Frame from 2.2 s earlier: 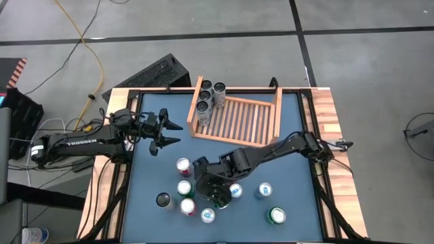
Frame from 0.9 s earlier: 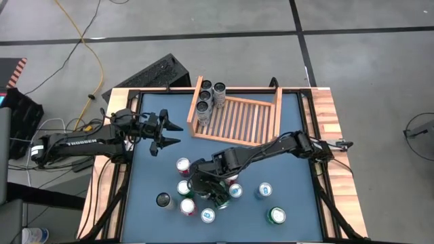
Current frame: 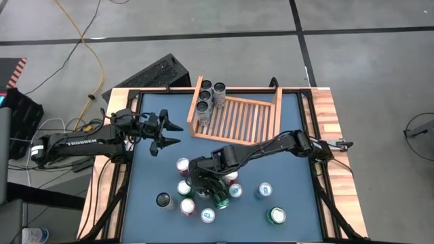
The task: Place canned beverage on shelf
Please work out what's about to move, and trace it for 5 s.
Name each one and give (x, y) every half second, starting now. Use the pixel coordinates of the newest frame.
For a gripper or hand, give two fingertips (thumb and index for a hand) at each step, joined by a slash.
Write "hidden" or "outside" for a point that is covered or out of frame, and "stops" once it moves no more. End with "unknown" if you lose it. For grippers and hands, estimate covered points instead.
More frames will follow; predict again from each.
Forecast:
slim silver can with black top: (203, 190) (204, 174) hidden hidden hidden (224, 110) (221, 109) (218, 107) stops
robot's right gripper: (205, 194)/(200, 184) (205, 177)/(202, 166) (209, 147)/(212, 136) (217, 123)/(220, 113) (223, 108)/(228, 99) (223, 112)/(228, 104) (217, 107)/(222, 99) (216, 107)/(221, 99) stops

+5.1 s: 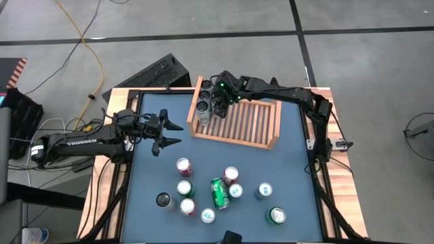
robot's left gripper: (183, 130)/(181, 140) (183, 130)/(181, 140) (183, 129)/(181, 139) (182, 146)/(178, 156) (174, 165)/(171, 176) (170, 188)/(168, 200) (167, 192)/(164, 204) (171, 197)/(168, 209) (171, 188)/(168, 207) (167, 190)/(168, 208) (165, 189)/(169, 206)
robot's right gripper: (214, 106)/(218, 96) (213, 106)/(217, 95) (215, 98)/(219, 86) (217, 134)/(215, 120) (235, 143)/(235, 128) stops

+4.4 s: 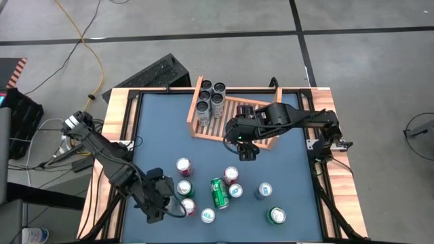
slim silver can with black top: (165, 201) (165, 201) (165, 201) (165, 201) hidden hidden hidden (204, 127) (216, 119) stops
robot's left gripper: (168, 191)/(168, 210) (164, 189)/(168, 206) (165, 190)/(168, 208) (165, 193)/(168, 207) (163, 186)/(166, 199) (167, 157)/(168, 170) (183, 130)/(183, 144) (205, 119)/(203, 131) (215, 110)/(212, 121) stops
robot's right gripper: (235, 144)/(235, 128) (235, 144)/(234, 128) (236, 146)/(234, 130) (236, 145)/(234, 129) (236, 144)/(235, 128) (246, 121)/(246, 105) (255, 109)/(256, 92) (257, 105)/(258, 89) stops

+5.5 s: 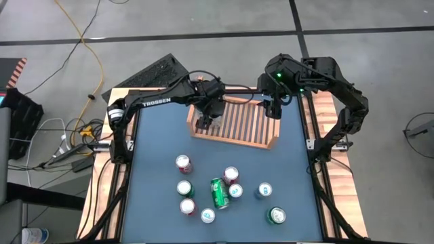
robot's left gripper: (216, 108)/(212, 120) (216, 102)/(212, 115) (211, 96)/(207, 111) (183, 117)/(179, 136) (175, 152)/(170, 169) (170, 157)/(166, 174) stops
robot's right gripper: (257, 104)/(259, 89) (258, 100)/(261, 85) (257, 102)/(259, 89) (231, 120)/(234, 108) (232, 158)/(230, 143) (227, 166)/(228, 151) (230, 172)/(232, 157) (230, 178)/(234, 165) (228, 175)/(233, 162) (228, 178)/(233, 165) (229, 181)/(234, 168)

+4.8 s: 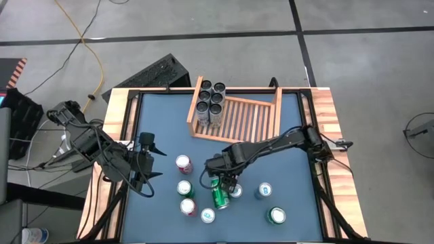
red soda can: hidden hidden hidden hidden hidden (228, 115) (230, 102) stops
human hand: outside outside outside outside outside outside (256, 243)/(261, 233) (256, 242)/(261, 229) (254, 240)/(260, 225) (254, 240)/(258, 223) (254, 240)/(258, 222)
robot's right gripper: (230, 181)/(235, 168) (229, 180)/(234, 168) (230, 176)/(232, 166) (231, 160)/(233, 150) (233, 139)/(234, 129) (234, 117)/(234, 108) (235, 101)/(236, 92) (236, 102)/(236, 94) (235, 101)/(235, 92) stops

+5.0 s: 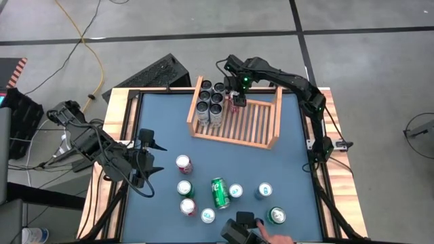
human hand: (254, 240)/(258, 222) (254, 240)/(258, 222) (254, 240)/(259, 222) (252, 240)/(256, 223) (250, 240)/(254, 224) (252, 240)/(254, 224) (255, 238)/(255, 222) (255, 238)/(255, 220) (257, 238)/(256, 220) (266, 240)/(267, 224) (276, 241)/(278, 228)

